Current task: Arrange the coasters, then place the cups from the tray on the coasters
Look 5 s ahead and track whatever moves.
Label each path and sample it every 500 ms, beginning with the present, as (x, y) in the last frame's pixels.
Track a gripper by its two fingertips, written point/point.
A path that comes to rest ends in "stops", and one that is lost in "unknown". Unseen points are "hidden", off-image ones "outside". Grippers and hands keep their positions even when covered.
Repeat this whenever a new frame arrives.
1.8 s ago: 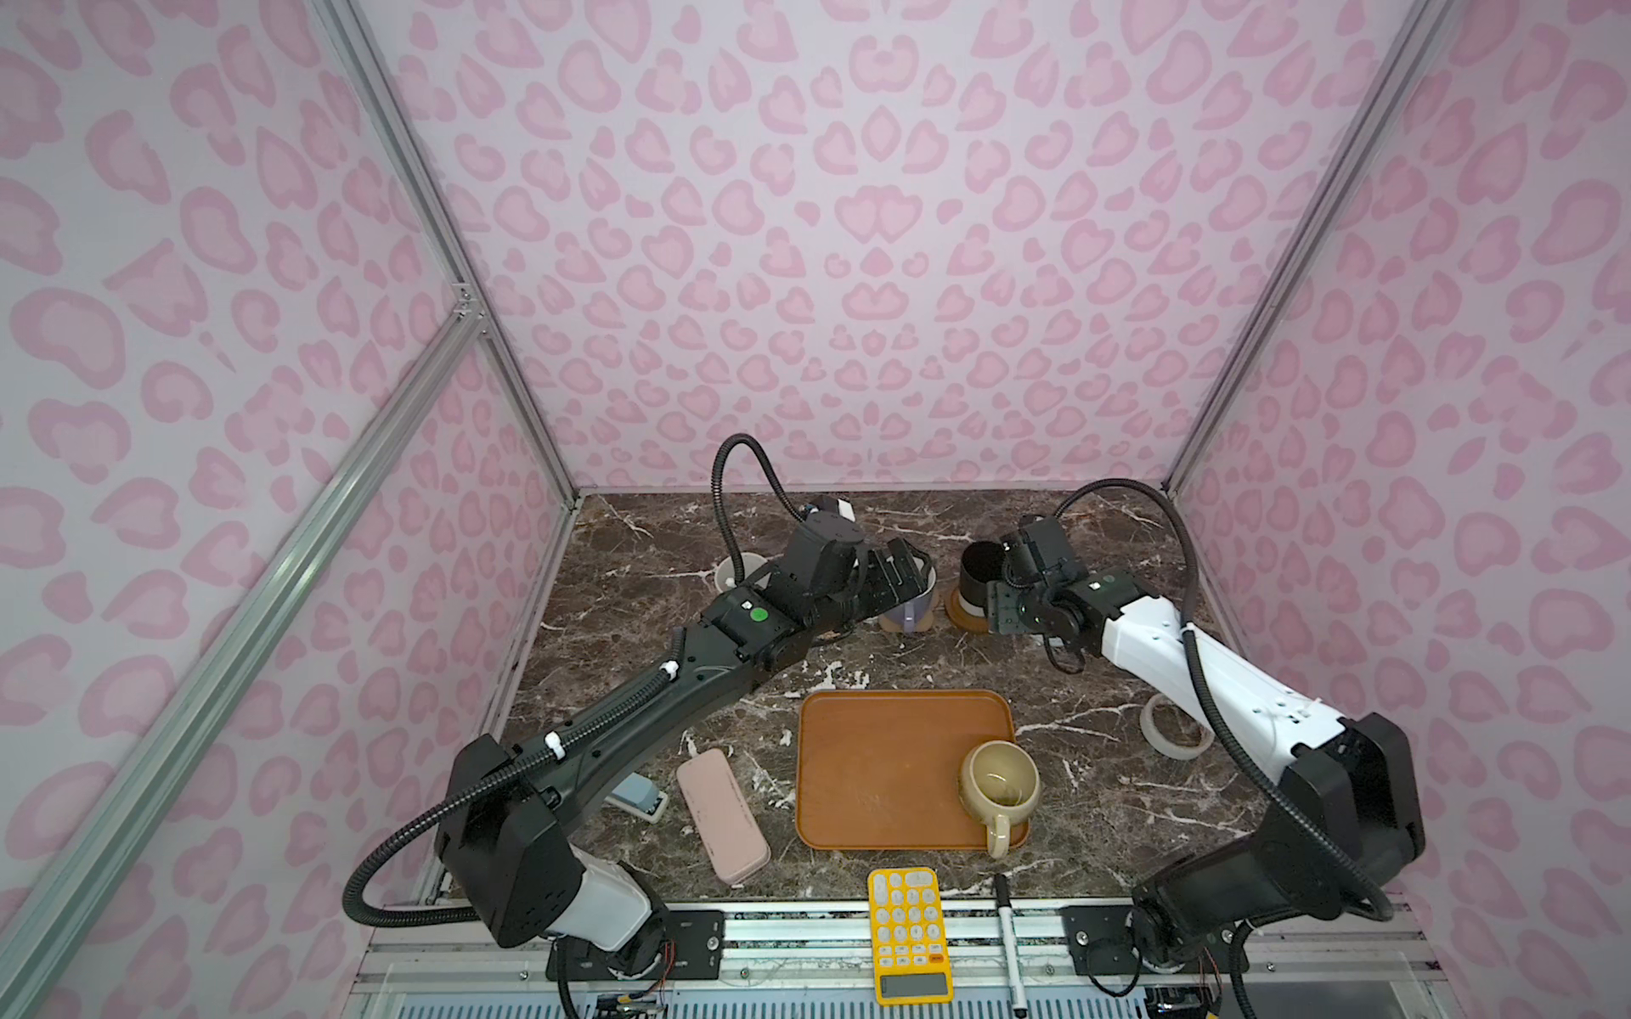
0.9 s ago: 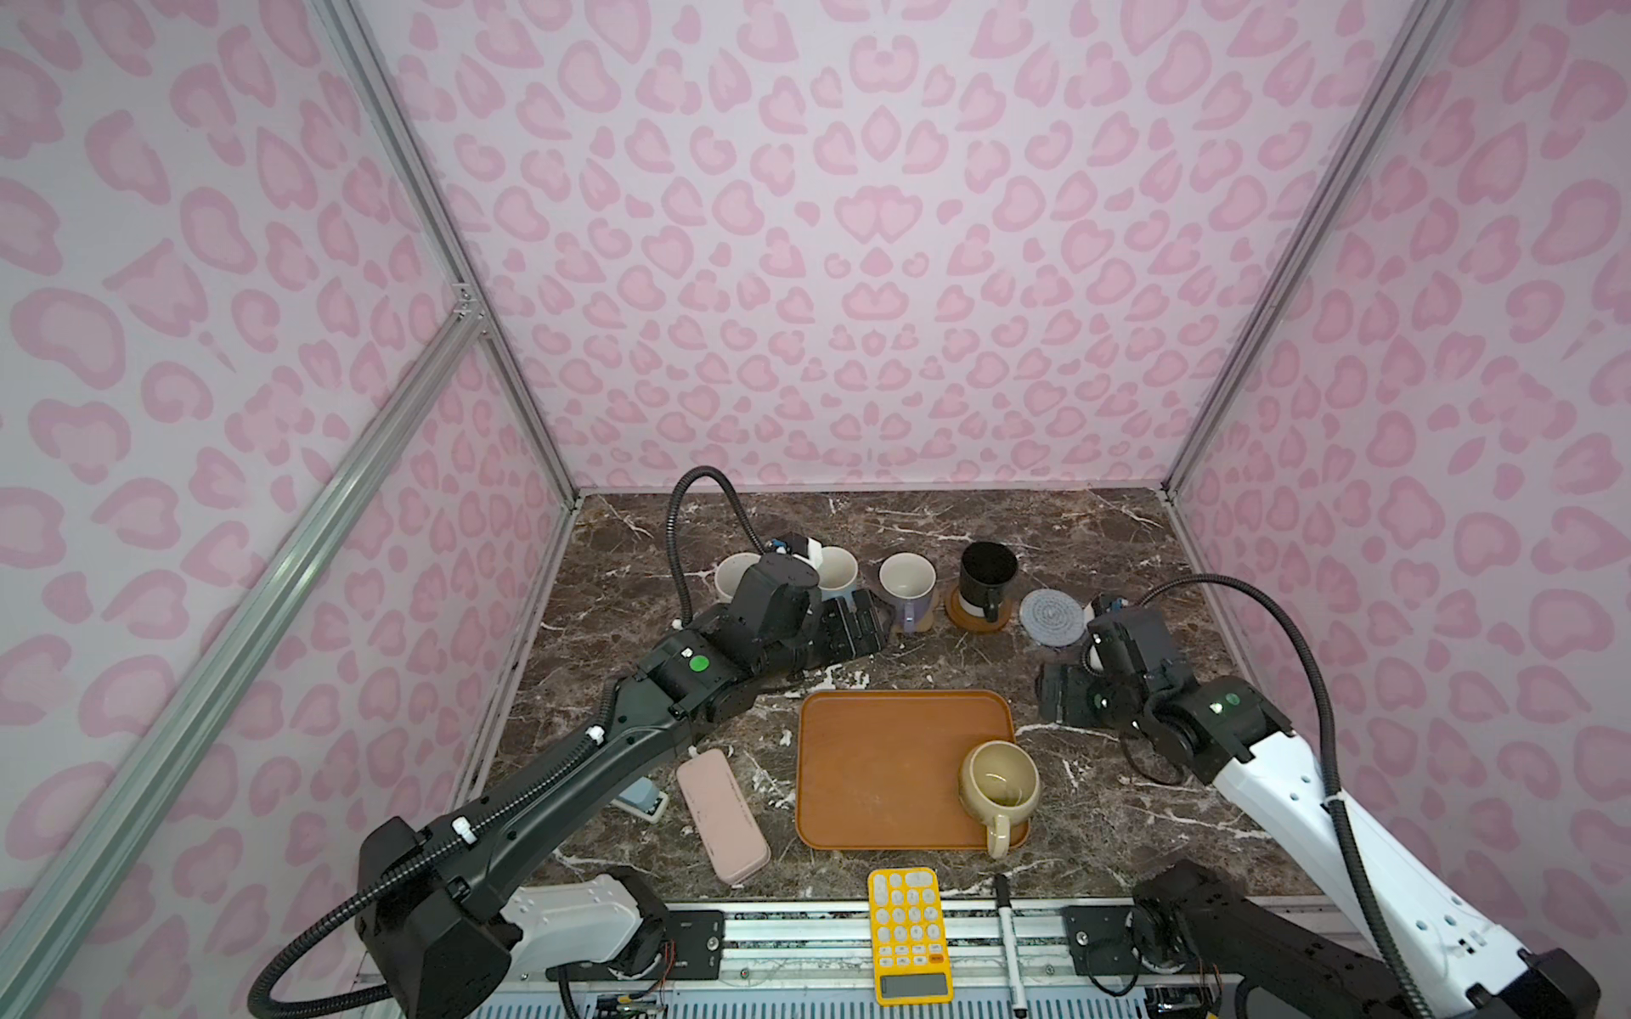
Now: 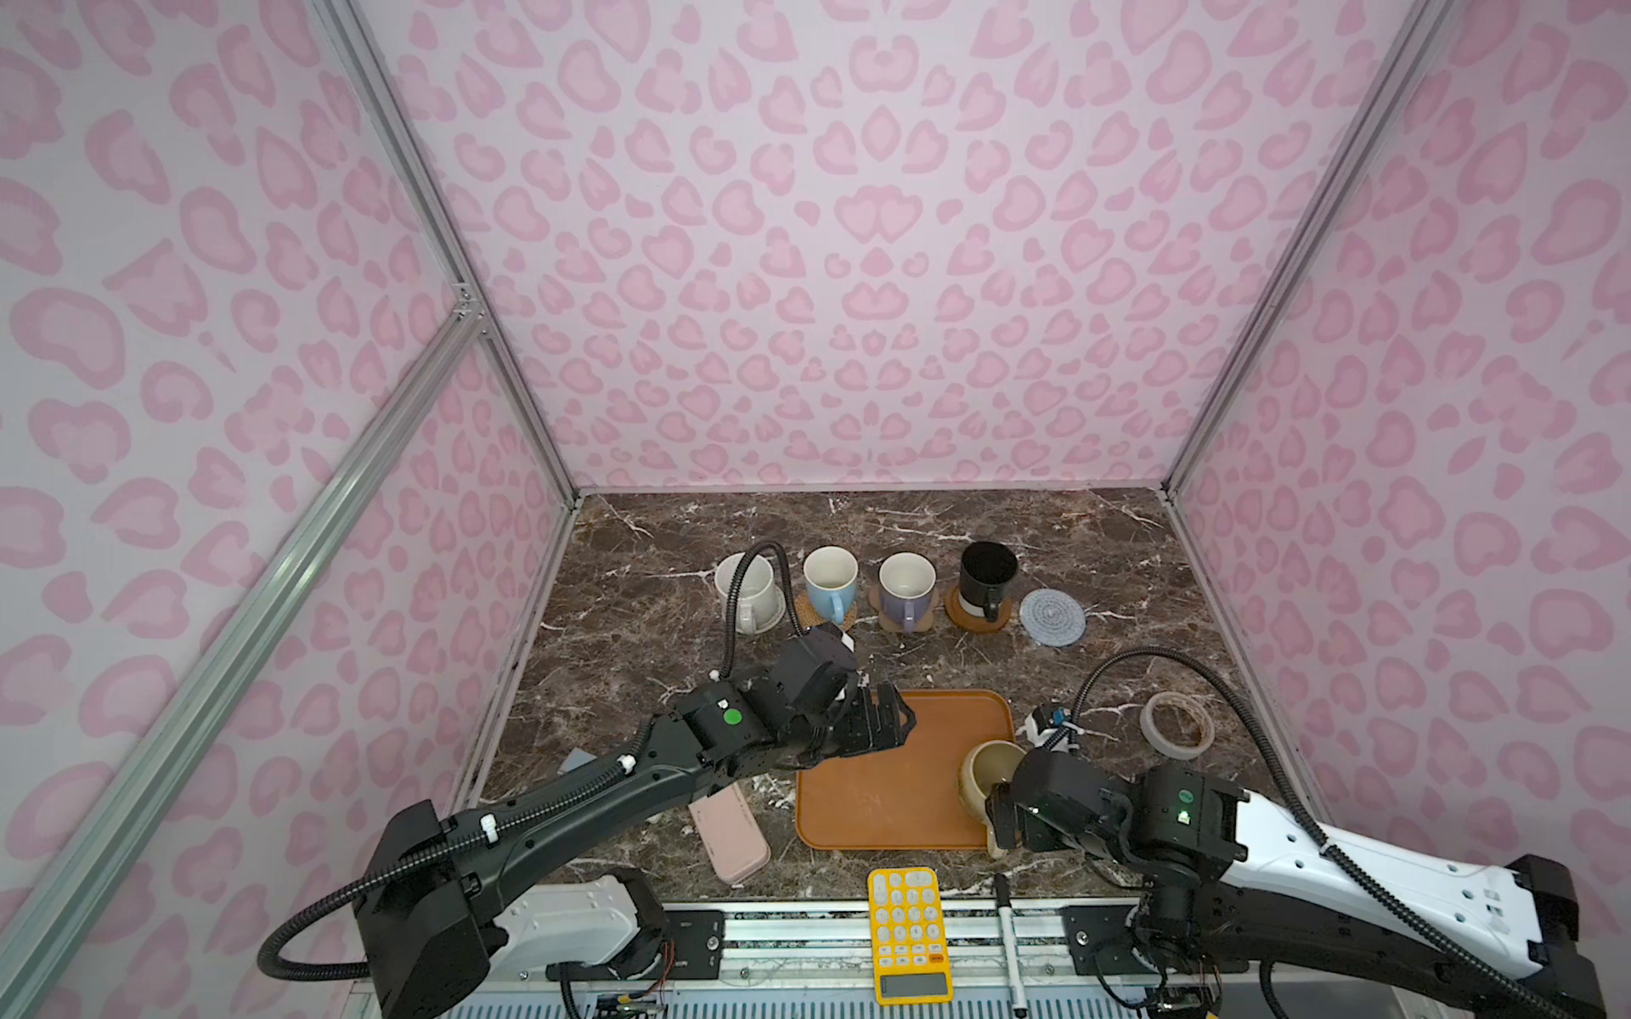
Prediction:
beige mug: (999, 787) (997, 785) (994, 782) (990, 779) (990, 777) (1014, 747) (1040, 693) (1063, 645) (1074, 613) (1067, 601) (1054, 599)
robot's left gripper: (853, 734)/(914, 720) (863, 770)/(925, 755) (865, 779)/(927, 764) (866, 780)/(928, 765) (872, 770)/(935, 756) (878, 746)/(943, 734) (891, 704)/(956, 694) (919, 649)/(984, 637) (952, 612)/(1015, 595) stops
robot's right gripper: (989, 806)/(1060, 801) (978, 825)/(1038, 816) (988, 832)/(1017, 827) (997, 830)/(1004, 828) (998, 828)/(1008, 827) (1017, 795)/(1027, 794) (1052, 739)/(1063, 739) (1067, 687)/(1077, 688) (1075, 646)/(1085, 648) (1073, 634)/(1082, 635) (1060, 629)/(1069, 629)

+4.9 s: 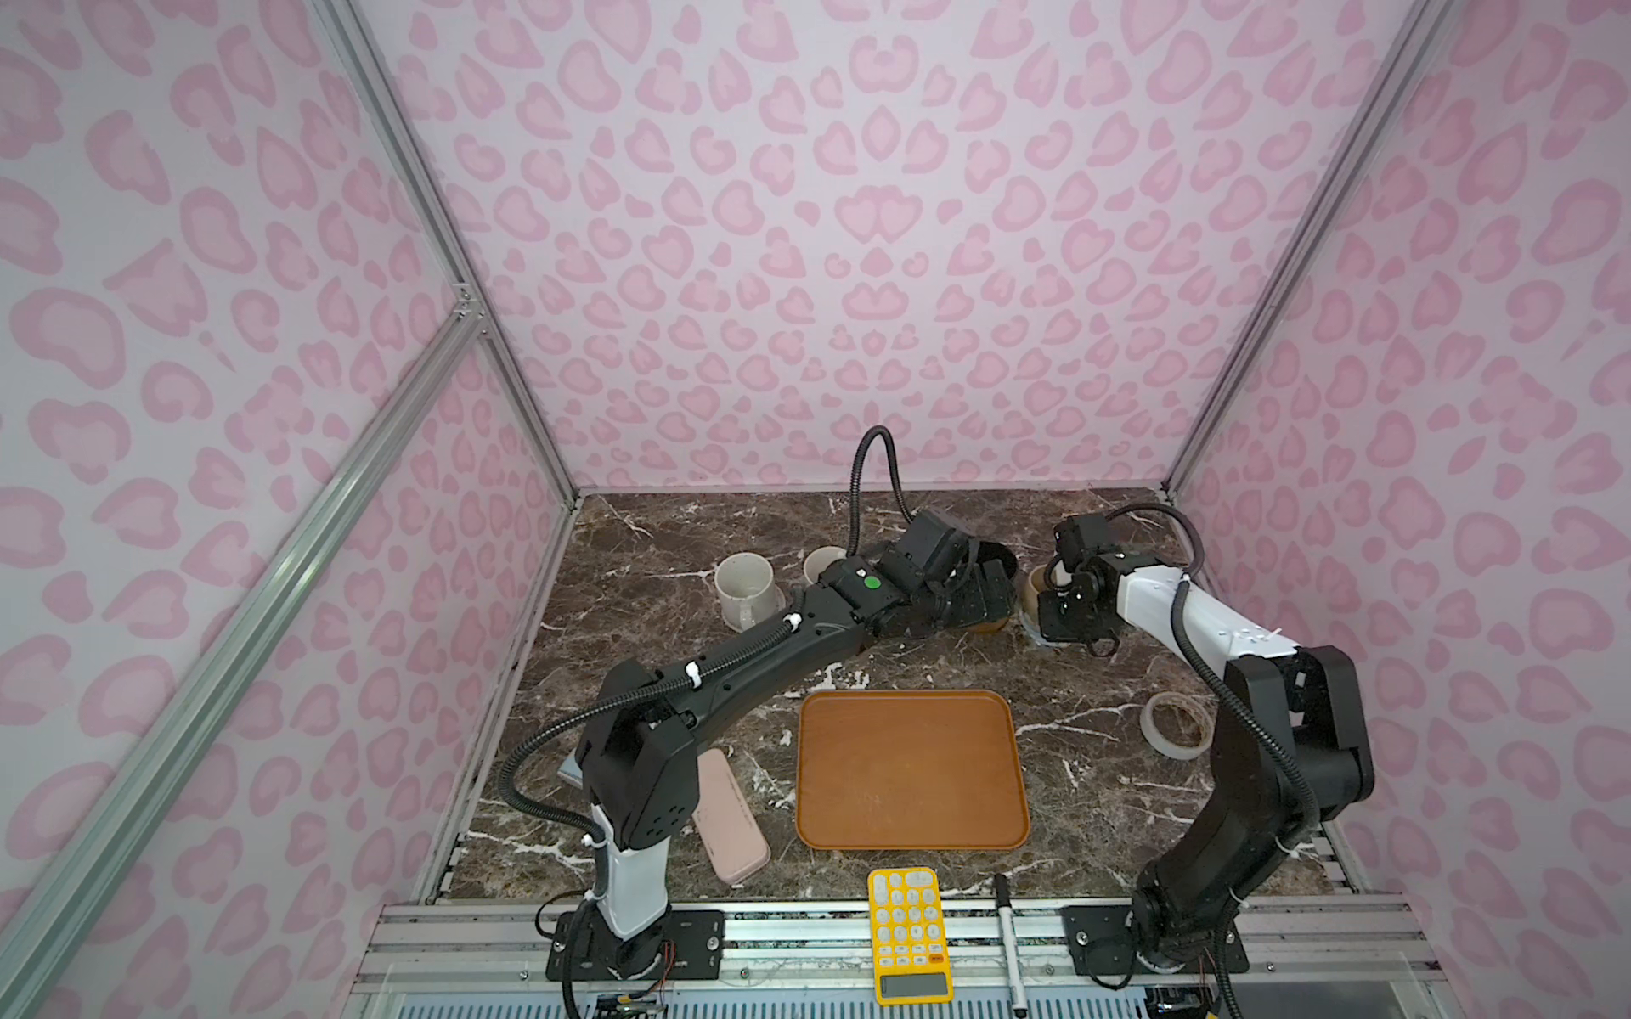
robot's left gripper: (954, 614)/(1016, 595) (949, 619)/(1011, 601) (946, 617)/(1008, 599) (945, 620)/(1007, 602) (943, 622)/(1005, 604) (944, 621)/(1006, 603) (943, 622)/(1005, 604) (931, 621)/(992, 603) (767, 589)/(834, 569) (611, 637)/(682, 618) (587, 650)/(651, 628)
robot's right gripper: (1058, 630)/(1067, 630) (1062, 629)/(1071, 629) (1067, 614)/(1077, 615) (1073, 630)/(1082, 630) (1069, 626)/(1079, 627) (1067, 629)/(1076, 629) (1068, 630)/(1091, 632) (1073, 627)/(1098, 629) (1060, 580)/(1133, 585) (1084, 626)/(1149, 633) (1111, 635)/(1170, 650)

